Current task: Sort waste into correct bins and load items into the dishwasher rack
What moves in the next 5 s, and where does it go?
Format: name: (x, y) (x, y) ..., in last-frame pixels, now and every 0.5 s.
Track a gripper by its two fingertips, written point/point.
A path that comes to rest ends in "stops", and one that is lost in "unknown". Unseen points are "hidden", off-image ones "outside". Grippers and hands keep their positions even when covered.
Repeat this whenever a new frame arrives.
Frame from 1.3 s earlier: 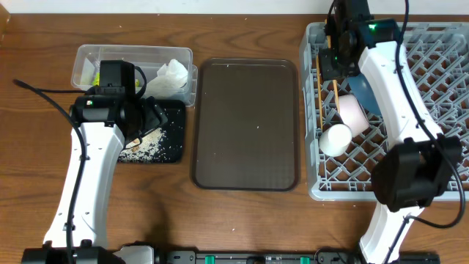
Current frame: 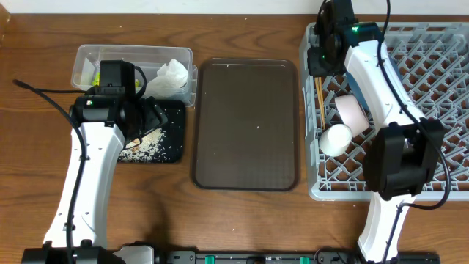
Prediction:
robot's right gripper: (315, 68)/(325, 67) (310, 63)/(326, 61) (306, 68)/(350, 58) (310, 66)/(355, 56) (313, 39)/(360, 24) (334, 74)/(381, 64) (339, 143)/(381, 138) (336, 152)/(377, 147) stops

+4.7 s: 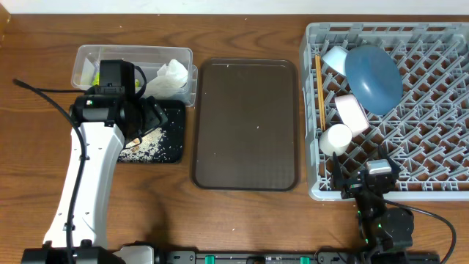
robot's left gripper: (126, 137)/(156, 118) (126, 137)/(156, 118) (116, 126)/(148, 111) (121, 151)/(152, 142) (123, 155)/(154, 147) stops

